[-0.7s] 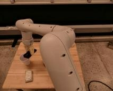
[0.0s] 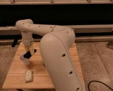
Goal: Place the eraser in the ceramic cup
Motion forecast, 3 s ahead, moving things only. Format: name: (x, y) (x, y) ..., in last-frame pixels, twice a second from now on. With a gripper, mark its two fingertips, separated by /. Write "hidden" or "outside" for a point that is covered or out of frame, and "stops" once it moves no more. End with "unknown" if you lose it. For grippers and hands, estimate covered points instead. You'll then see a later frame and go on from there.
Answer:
black eraser: (30, 54) (28, 54) (25, 57) (21, 59) (22, 59) (23, 60) (23, 60)
robot's right gripper: (29, 55)/(28, 54) (28, 55)/(26, 55) (23, 58)/(21, 57) (22, 61)/(17, 60) (26, 61)/(14, 58) stops

